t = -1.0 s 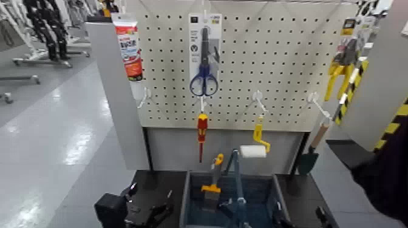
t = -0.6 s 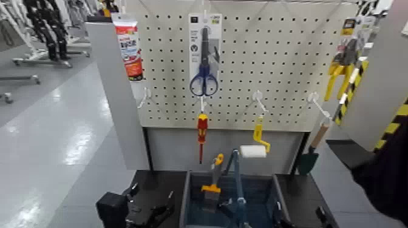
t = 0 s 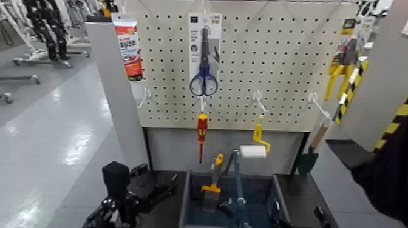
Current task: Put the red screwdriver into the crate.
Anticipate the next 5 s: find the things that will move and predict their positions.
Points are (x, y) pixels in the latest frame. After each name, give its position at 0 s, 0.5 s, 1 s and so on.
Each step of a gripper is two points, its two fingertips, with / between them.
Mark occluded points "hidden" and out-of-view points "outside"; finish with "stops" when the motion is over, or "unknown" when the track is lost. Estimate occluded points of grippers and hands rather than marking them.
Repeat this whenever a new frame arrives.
red screwdriver: (202, 136) (202, 136) (202, 136) (202, 136) (202, 136) (203, 137) (203, 137) (203, 139) (201, 140) (199, 144) (199, 157)
left gripper: (146, 165)/(177, 175) (159, 149)/(187, 162) (175, 135)/(201, 152) (184, 128)/(207, 146) (190, 122)/(211, 139) (194, 123)/(212, 135) (199, 125)/(212, 131) (199, 126)/(212, 130) (196, 127)/(210, 131) (193, 131)/(207, 135) (192, 146)/(207, 148)

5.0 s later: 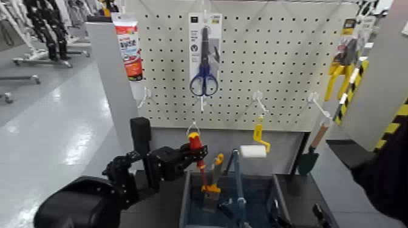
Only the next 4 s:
red screwdriver: (199, 157) (206, 174) (218, 186) (218, 198) (211, 200) (203, 202) (199, 203) stops
left gripper: (192, 146)/(207, 148) (199, 162)/(214, 164) (210, 171)/(225, 174) (210, 169)/(225, 175) (193, 160)/(214, 167) (176, 151)/(203, 159) (158, 151)/(190, 159) (139, 163)/(174, 170) (124, 173)/(161, 179)

